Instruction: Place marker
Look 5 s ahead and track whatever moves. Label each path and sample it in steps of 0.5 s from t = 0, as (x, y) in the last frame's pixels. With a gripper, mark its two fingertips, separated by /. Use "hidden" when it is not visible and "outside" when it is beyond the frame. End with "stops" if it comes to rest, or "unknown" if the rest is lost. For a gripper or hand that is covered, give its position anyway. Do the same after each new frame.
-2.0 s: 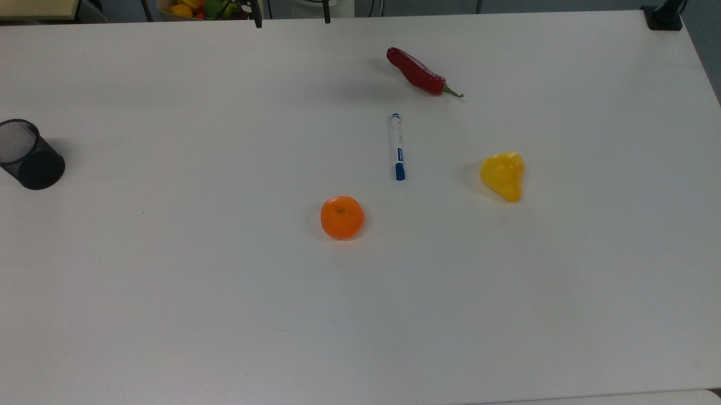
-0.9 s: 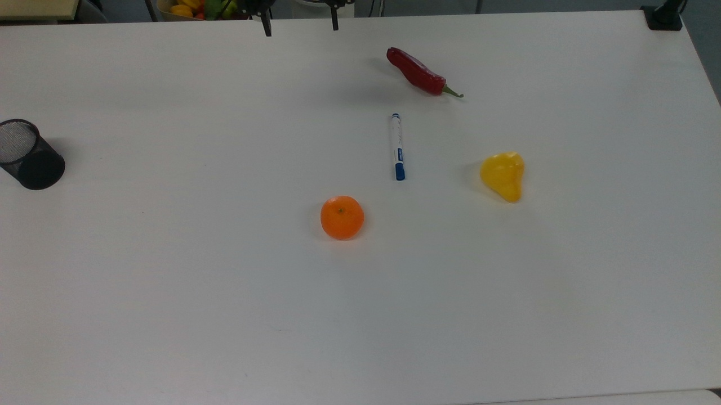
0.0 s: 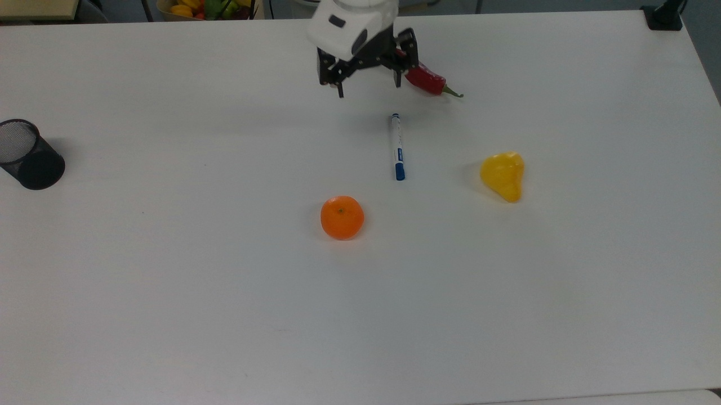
white marker with blue cap: (398, 146) (398, 146) (398, 146) (398, 146) (397, 146) (392, 147) (391, 147) (383, 134) (368, 98) (321, 51) (290, 22)
black two-finger robot gripper: (341, 97)/(398, 87) (363, 132)/(416, 126) (368, 151)/(419, 145) (371, 155)/(413, 151) (377, 157)/(409, 153) (384, 157)/(400, 155) (387, 157)/(398, 155) (378, 144)/(390, 143) (361, 108)/(375, 107) (315, 63)/(330, 63) (283, 37)/(299, 37)

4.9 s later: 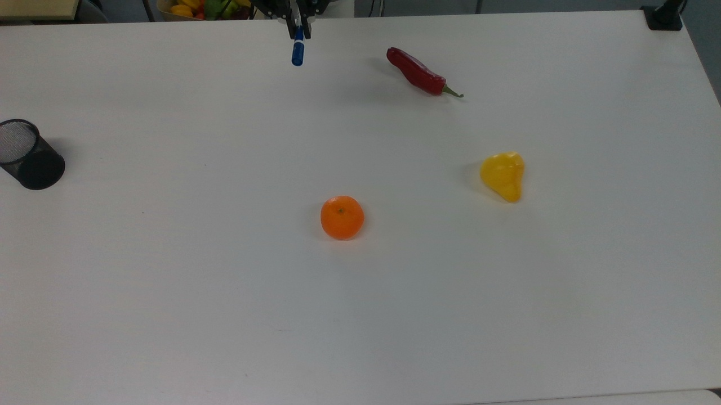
white marker with blue cap: (299, 24) (243, 20) (101, 53) (0, 85) (0, 105) (0, 122) (3, 135) (11, 144) (14, 148) stops
black two-finger robot gripper: (292, 38)/(308, 38) (236, 32)/(251, 34) (107, 48)/(113, 60) outside outside outside (1, 131)/(1, 142) (5, 139)/(2, 151) (10, 120)/(3, 144) (13, 85)/(2, 122) (27, 18)/(19, 61)

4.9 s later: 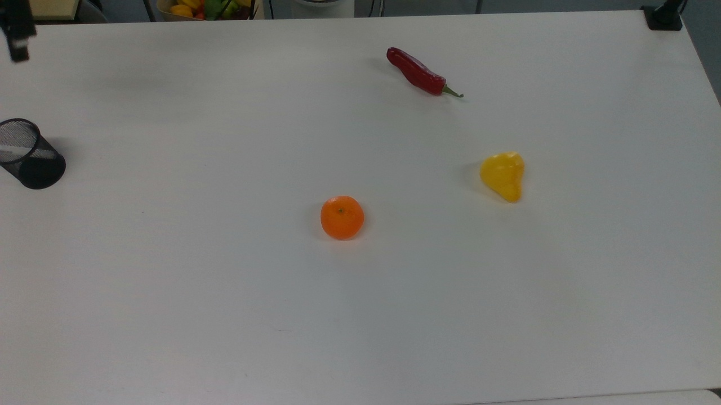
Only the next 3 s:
black two-finger robot gripper: (27, 18)/(19, 61) outside outside outside (224, 9)/(290, 5) (222, 14)/(291, 7) (229, 12)/(297, 8)

